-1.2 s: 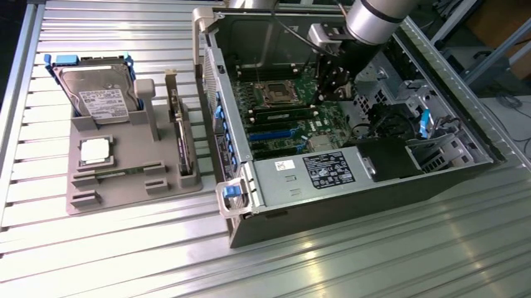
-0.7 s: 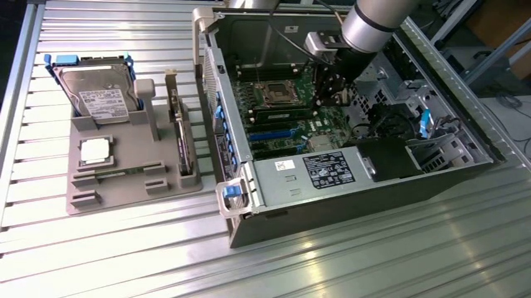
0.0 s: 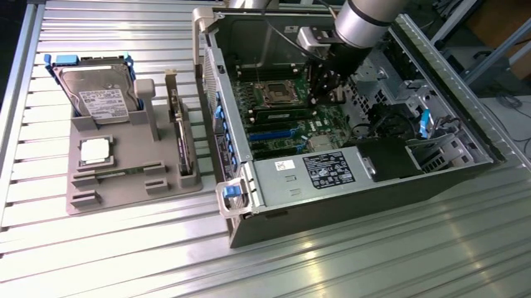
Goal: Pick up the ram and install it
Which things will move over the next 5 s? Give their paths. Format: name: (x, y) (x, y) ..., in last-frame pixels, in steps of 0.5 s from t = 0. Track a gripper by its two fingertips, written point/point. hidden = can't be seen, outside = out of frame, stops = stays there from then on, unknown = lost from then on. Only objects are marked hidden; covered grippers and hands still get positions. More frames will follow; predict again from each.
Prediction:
gripper: (311, 98)/(311, 98) (288, 100)/(288, 100) (270, 102)/(270, 102) (261, 105)/(261, 105) (262, 105)/(262, 105) (269, 102)/(269, 102) (285, 101)/(285, 101) (295, 100)/(295, 100) (314, 97)/(314, 97) (327, 92)/(327, 92) (337, 82)/(337, 82)

